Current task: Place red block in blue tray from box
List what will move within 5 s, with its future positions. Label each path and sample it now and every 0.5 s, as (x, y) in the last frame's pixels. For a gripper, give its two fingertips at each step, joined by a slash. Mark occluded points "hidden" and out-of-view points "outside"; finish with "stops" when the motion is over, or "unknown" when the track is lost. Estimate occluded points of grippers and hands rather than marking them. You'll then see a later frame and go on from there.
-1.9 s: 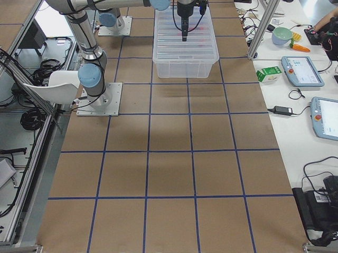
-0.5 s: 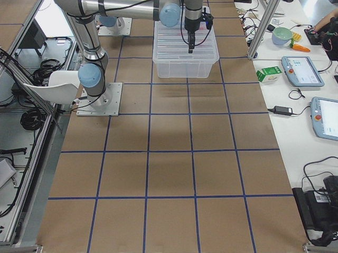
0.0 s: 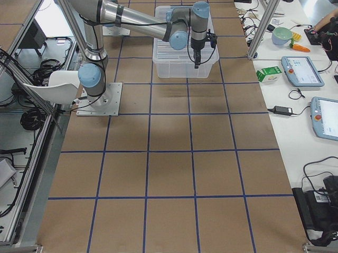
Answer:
clear plastic box lid: (185, 33) (185, 37) (186, 40) (186, 45) (185, 49) (185, 51) stops
robot's left gripper: outside outside outside outside outside outside outside/(177, 1) stops
robot's right gripper: (195, 57)/(196, 67) (196, 60)/(197, 70) (198, 68)/(200, 79) (198, 74)/(201, 85) (198, 81)/(201, 93) (197, 85)/(201, 97) (198, 84)/(202, 96) (199, 70)/(203, 83) (195, 56)/(197, 69) (196, 46)/(197, 58) (198, 41)/(198, 52)

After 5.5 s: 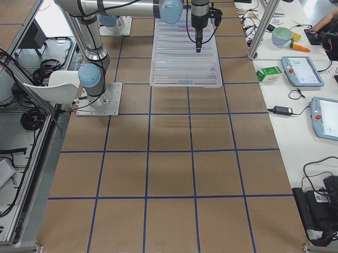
robot's left gripper: outside/(178, 1) outside/(178, 2) (182, 2)/(182, 9) (184, 11)/(184, 18) (183, 17)/(183, 24) (182, 23)/(182, 29) (181, 25)/(181, 32) (180, 27)/(180, 33) (180, 30)/(180, 33) (182, 27)/(182, 30) (184, 16)/(184, 19)

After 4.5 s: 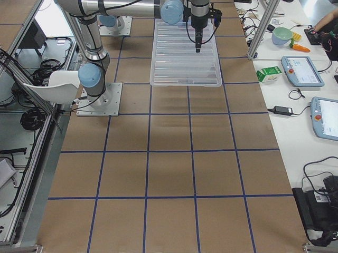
clear plastic box lid: (185, 53) (185, 53) (185, 53) (185, 53) (185, 53) (186, 48) (186, 41) (186, 38) (185, 35) stops
robot's left gripper: (182, 27)/(183, 30) (184, 15)/(184, 18) outside/(186, 1) outside outside (183, 4)/(183, 6) (183, 10)/(183, 12) (185, 12)/(185, 14) (184, 12)/(184, 15) (185, 5)/(185, 11) outside
robot's right gripper: (199, 40)/(198, 51) (199, 45)/(200, 56) (198, 65)/(200, 78) (191, 84)/(193, 98) (187, 89)/(189, 102) (188, 82)/(191, 95) (191, 72)/(193, 83) (192, 65)/(194, 76) (192, 63)/(194, 73) (192, 62)/(194, 73) (193, 60)/(195, 70)

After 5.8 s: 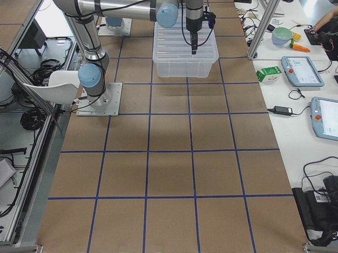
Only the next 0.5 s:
robot's right gripper: (192, 39)/(191, 49) (186, 29)/(185, 40)

